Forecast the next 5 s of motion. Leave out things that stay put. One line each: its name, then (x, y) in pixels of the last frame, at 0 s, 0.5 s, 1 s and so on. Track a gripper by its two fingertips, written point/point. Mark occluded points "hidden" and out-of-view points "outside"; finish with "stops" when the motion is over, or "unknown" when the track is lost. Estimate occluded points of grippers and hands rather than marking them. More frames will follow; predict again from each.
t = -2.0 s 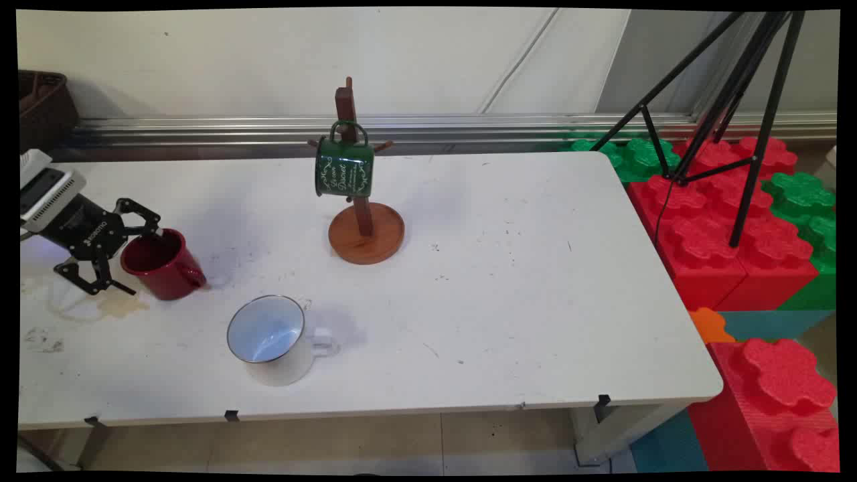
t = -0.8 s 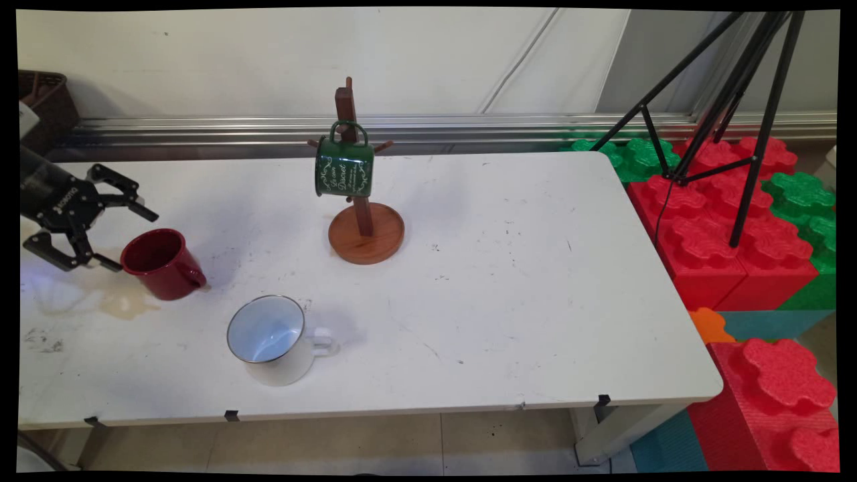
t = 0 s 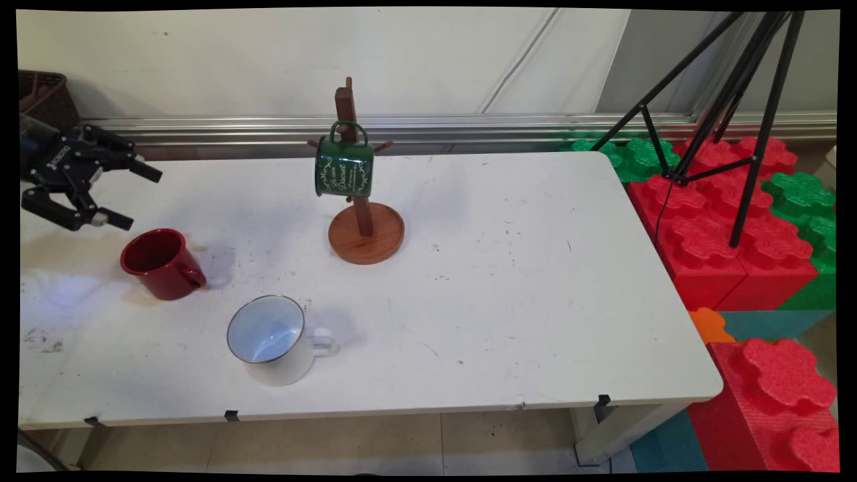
black two-finger gripper: (159, 177)/(131, 225) (162, 169)/(136, 215) (160, 164)/(134, 207) (174, 158)/(148, 199) (197, 150)/(173, 190) (221, 143)/(198, 182) (252, 147)/(233, 185) (288, 156)/(273, 194) (310, 158)/(299, 195) (329, 158)/(321, 195) (337, 162)/(334, 193)

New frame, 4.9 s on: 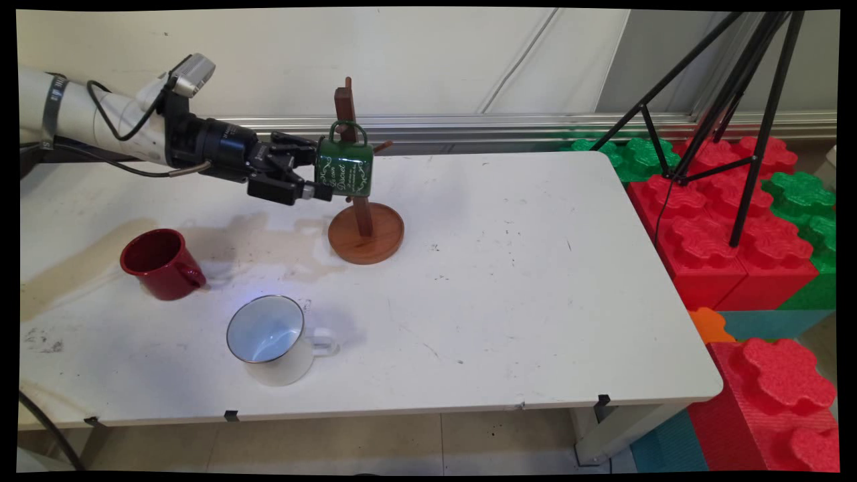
green mug with white lettering: (344, 166) (344, 166) (343, 166) (342, 166) (334, 166) (319, 167) (287, 169) (262, 167) (243, 160) (232, 157) (227, 161)
black two-finger gripper: (336, 159)/(332, 194) (344, 177)/(343, 189) (342, 180)/(342, 189) (340, 182)/(340, 190) (332, 184)/(331, 192) (317, 186)/(315, 194) (284, 188)/(282, 196) (258, 186)/(255, 194) (240, 179)/(237, 187) (228, 174)/(224, 182) (223, 177)/(219, 184)

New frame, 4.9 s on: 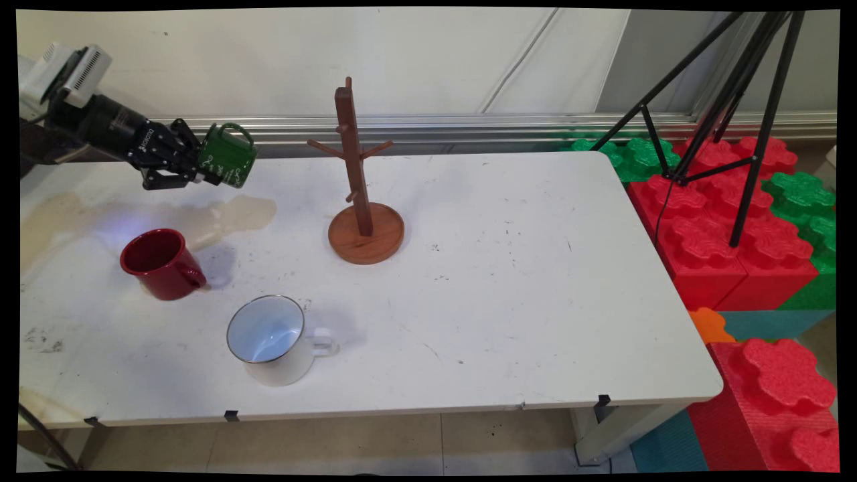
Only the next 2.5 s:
green mug with white lettering: (228, 158) (226, 168) (227, 178) (223, 186) (217, 194) (216, 198)
black two-finger gripper: (224, 174)/(220, 182) (222, 184)/(218, 191) (222, 193)/(217, 200) (217, 199)/(212, 206) (210, 206)/(205, 213) (209, 210)/(204, 217)

